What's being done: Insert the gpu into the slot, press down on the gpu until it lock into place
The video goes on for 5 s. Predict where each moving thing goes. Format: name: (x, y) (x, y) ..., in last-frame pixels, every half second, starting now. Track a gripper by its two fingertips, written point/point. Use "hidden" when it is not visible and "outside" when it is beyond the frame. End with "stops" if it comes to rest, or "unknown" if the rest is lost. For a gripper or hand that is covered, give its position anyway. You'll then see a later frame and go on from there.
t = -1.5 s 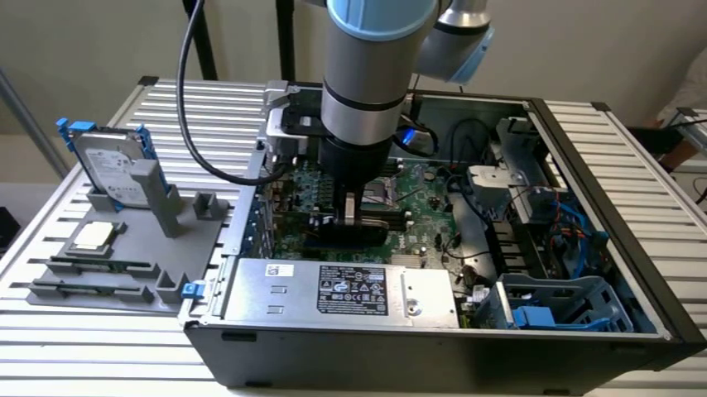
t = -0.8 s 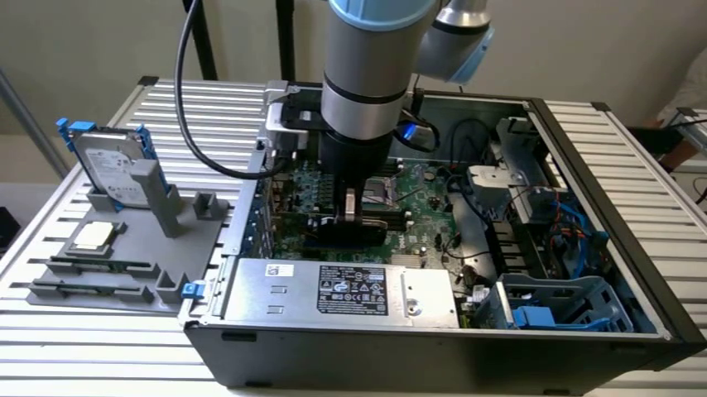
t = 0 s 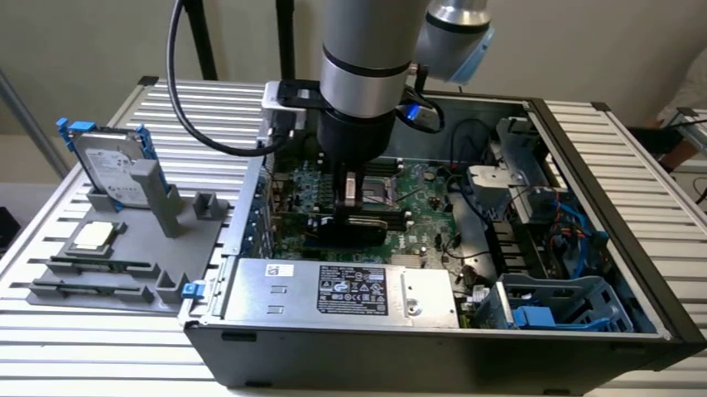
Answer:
gripper: (340, 203)/(340, 217) (337, 208)/(337, 209) (337, 208)/(337, 208) (336, 208)/(336, 208) (336, 208)/(336, 208) (333, 208)/(333, 208) (332, 208)/(332, 208) (332, 211)/(332, 211) (331, 212)/(331, 213) stops

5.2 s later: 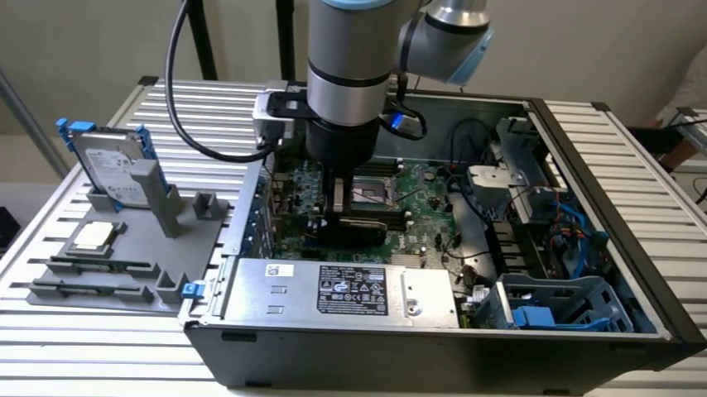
gripper: (331, 217)/(331, 218) (331, 218)/(331, 219) (331, 217)/(331, 217) (331, 207)/(331, 207) (326, 205)/(326, 206) (321, 206)/(321, 206) stops

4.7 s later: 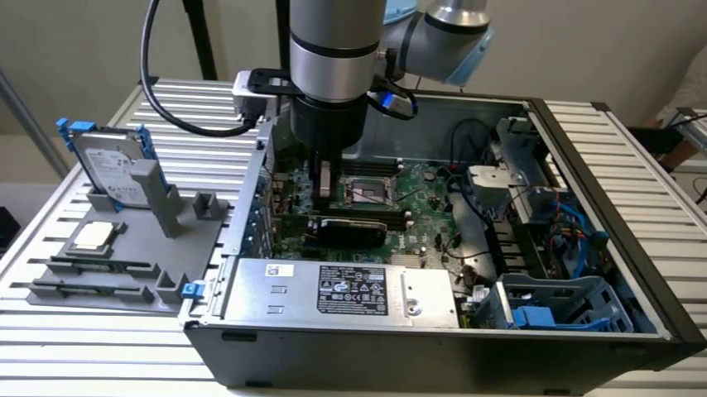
gripper: (320, 206)/(320, 206) (315, 208)/(315, 208) (307, 211)/(307, 212) (295, 211)/(295, 211) (284, 209)/(284, 209) (283, 208)/(283, 208) (282, 207)/(282, 207) (278, 205)/(277, 206) stops

